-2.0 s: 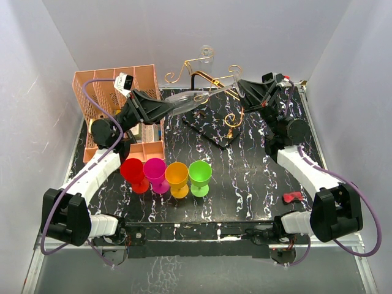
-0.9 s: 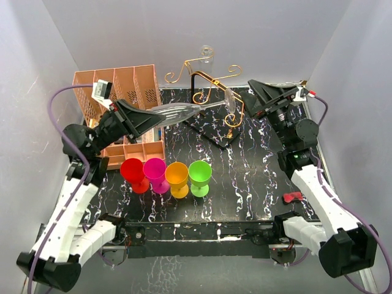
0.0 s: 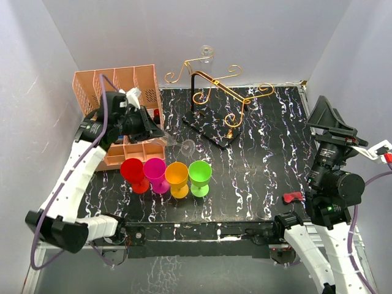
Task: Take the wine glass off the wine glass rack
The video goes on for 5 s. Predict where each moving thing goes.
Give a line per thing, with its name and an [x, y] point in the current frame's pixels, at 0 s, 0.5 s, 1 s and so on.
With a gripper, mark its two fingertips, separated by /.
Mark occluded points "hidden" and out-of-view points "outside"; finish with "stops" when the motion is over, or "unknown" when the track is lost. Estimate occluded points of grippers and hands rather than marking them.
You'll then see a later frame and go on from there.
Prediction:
clear champagne flute: [170, 140] [178, 149] [173, 150] stops
robot's left gripper: [163, 134]/[164, 134] [180, 143]/[181, 143] [176, 146]/[177, 146] [176, 147]/[177, 147] [173, 147]/[180, 148] [157, 123]/[179, 125] [146, 115]/[171, 117] [135, 117]/[161, 119] [123, 115]/[149, 114] stops
robot's right gripper: [322, 95]/[333, 107] [323, 97]/[336, 111] [321, 96]/[334, 110] [320, 96]/[333, 109] [318, 95]/[331, 109] [296, 93]/[311, 105] [265, 91]/[284, 98] [210, 98]/[225, 99] [194, 107]/[216, 107] [206, 110]/[230, 110] [211, 114]/[236, 114]

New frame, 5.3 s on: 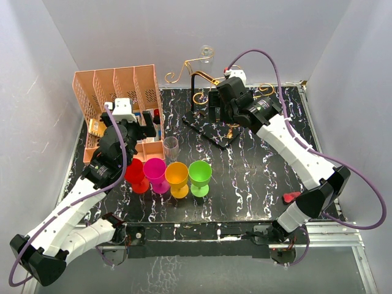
robot's right gripper: [213, 116]/[238, 115] [216, 117]/[241, 115] [227, 115]/[252, 113] [245, 110]/[272, 109] [227, 85]/[252, 86] [199, 59]/[222, 57] [194, 55]/[214, 52] [191, 53]/[211, 48] [193, 53]/[208, 48] [193, 52]/[205, 48] [195, 50]/[207, 47]

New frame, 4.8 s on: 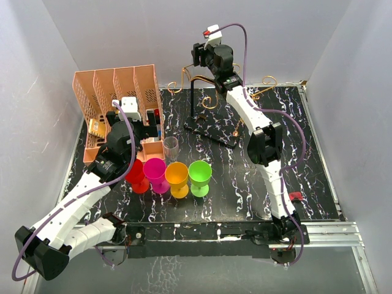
short clear wine glass: [200, 63] [202, 62] [203, 61] [205, 61] [200, 64] [186, 65] [183, 62] [185, 56] [191, 56] [198, 57] [202, 63]
robot's left gripper: [126, 118]/[152, 117] [126, 118]/[152, 117] [127, 118]/[152, 118] [127, 118]/[153, 118] [127, 118]/[153, 118] [127, 118]/[152, 118] [127, 118]/[152, 118] [127, 118]/[152, 118] [128, 118]/[153, 118] [131, 119]/[156, 118] [153, 106]/[174, 103]
robot's right gripper: [193, 51]/[205, 47] [197, 49]/[209, 46] [199, 49]/[211, 47] [200, 48]/[213, 46] [194, 54]/[207, 51] [181, 57]/[193, 55] [185, 45]/[197, 47] [197, 32]/[204, 40] [204, 41]/[207, 51] [213, 40]/[213, 52] [217, 50]/[216, 62]

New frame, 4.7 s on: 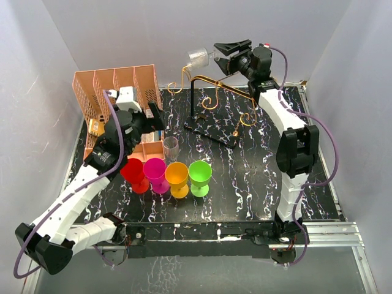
short clear wine glass: [202, 58] [202, 67] [202, 70] [203, 72] [206, 79] [201, 94] [214, 133] [225, 161] [228, 177] [230, 186] [231, 186]
robot's left gripper: [140, 113]/[164, 111] [158, 102]/[175, 96] [176, 89]/[182, 80] [185, 81]/[190, 74] [197, 83]/[197, 82] [193, 94]/[194, 94] [191, 129]/[192, 128] [232, 167]/[233, 167] [224, 176]/[226, 176] [224, 181]/[225, 182] [220, 175]/[231, 182]
robot's right gripper: [216, 46]/[215, 58] [218, 53]/[216, 65] [217, 57]/[215, 70] [218, 56]/[215, 69] [221, 65]/[219, 78] [241, 70]/[243, 84] [269, 91]/[287, 93] [298, 101]/[320, 107] [305, 105]/[327, 113] [305, 106]/[327, 114] [301, 106]/[323, 114]

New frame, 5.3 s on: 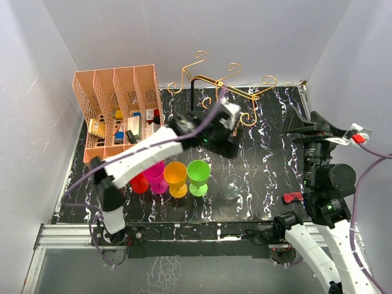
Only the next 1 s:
robot's left gripper: [217, 147]/[235, 155] [137, 95]/[165, 100] [89, 105]/[116, 102]
robot's right gripper: [289, 104]/[312, 110] [266, 94]/[290, 94] [279, 86]/[305, 87]

